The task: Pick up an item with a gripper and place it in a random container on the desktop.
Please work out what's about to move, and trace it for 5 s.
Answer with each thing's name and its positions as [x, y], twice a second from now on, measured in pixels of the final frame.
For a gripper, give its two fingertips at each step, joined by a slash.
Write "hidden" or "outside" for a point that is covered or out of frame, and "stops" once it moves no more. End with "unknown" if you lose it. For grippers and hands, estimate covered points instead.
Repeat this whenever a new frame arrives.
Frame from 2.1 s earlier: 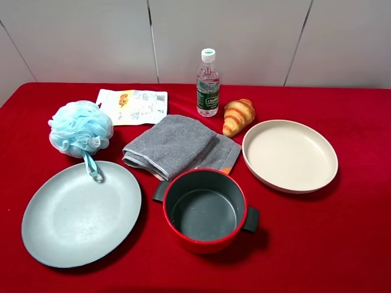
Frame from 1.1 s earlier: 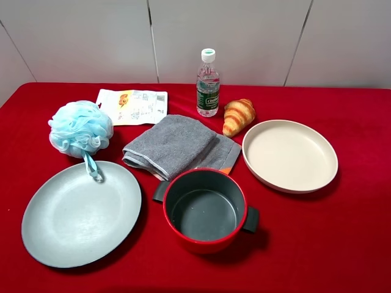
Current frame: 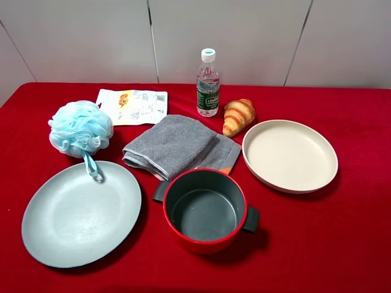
light blue bath pouf: [81, 130] [81, 130] [81, 130] [81, 130] [81, 130] [81, 130] [81, 131] [82, 130] [82, 128] [81, 124] [79, 118]
black robot gripper: outside outside [0, 84]/[23, 92] [8, 88]/[50, 97] [31, 102]/[79, 110] [51, 114]/[95, 123] [62, 122]/[104, 132] [71, 128]/[104, 138] [77, 128]/[100, 136] [81, 126]/[98, 131] [81, 118]/[94, 122]

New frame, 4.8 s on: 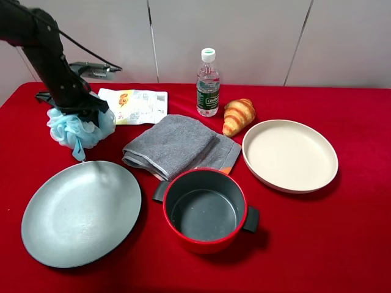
light blue bath pouf: [81, 122] [75, 112] [68, 99] [69, 89] [94, 89] [127, 99] [160, 116] [191, 134] [208, 152] [215, 178] [210, 193]
black robot gripper: [83, 124]/[96, 128] [78, 109]/[92, 114] [72, 96]/[86, 101] [74, 88]/[88, 93] [99, 90]/[113, 97] [130, 102]/[144, 111] [163, 121]/[175, 132] [195, 138]/[207, 151] [213, 154]/[224, 168] [219, 177]/[230, 192] [205, 177]/[229, 204]

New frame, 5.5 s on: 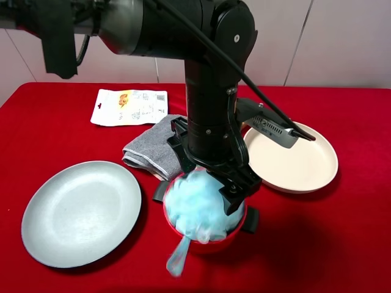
black robot gripper: [189, 173]/[229, 214] [188, 173]/[229, 215] [183, 140]/[228, 186] [123, 119]/[181, 159] [63, 98]/[134, 133] [2, 77]/[87, 107] outside outside outside outside outside

